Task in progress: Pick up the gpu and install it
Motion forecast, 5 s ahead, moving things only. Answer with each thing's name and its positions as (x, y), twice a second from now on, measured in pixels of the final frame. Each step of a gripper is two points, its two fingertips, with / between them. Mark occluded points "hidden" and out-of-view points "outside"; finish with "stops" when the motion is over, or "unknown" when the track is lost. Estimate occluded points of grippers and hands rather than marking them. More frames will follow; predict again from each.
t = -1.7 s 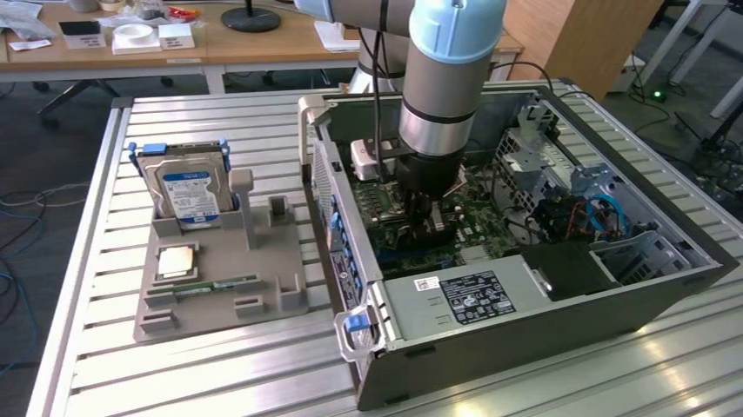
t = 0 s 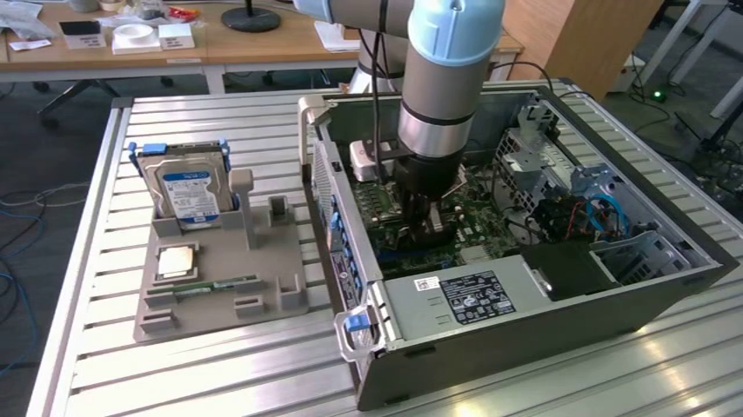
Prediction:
gripper: (353, 236)/(358, 246) (351, 229)/(361, 252) (349, 225)/(363, 255) (349, 224)/(363, 254) (350, 219)/(364, 249) (351, 212)/(366, 243) (353, 204)/(368, 236) (355, 192)/(370, 224) (358, 175)/(374, 208) stops

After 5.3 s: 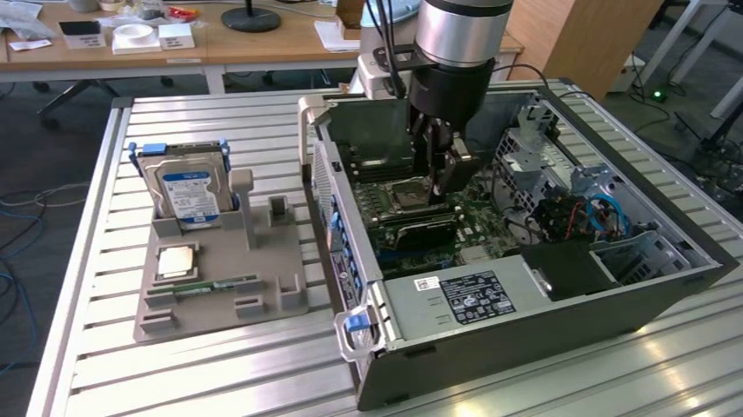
gripper: (358, 175)/(374, 208) (359, 181)/(372, 204) (362, 187)/(368, 199) (365, 193)/(365, 193) (365, 193)/(365, 193) (365, 193)/(366, 193) (366, 189)/(366, 190) (366, 185)/(366, 185) stops

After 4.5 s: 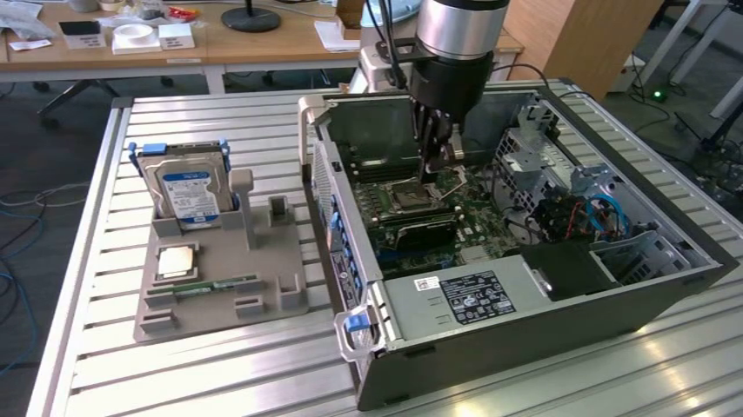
gripper: (365, 184)/(366, 184) (360, 185)/(360, 185) (362, 186)/(362, 186) (365, 186)/(365, 187) (367, 191)/(367, 192) (366, 195)/(367, 195) (366, 195)/(367, 195) (365, 195)/(365, 196) (364, 196)/(364, 196) (363, 200)/(363, 200) (362, 205)/(362, 205)

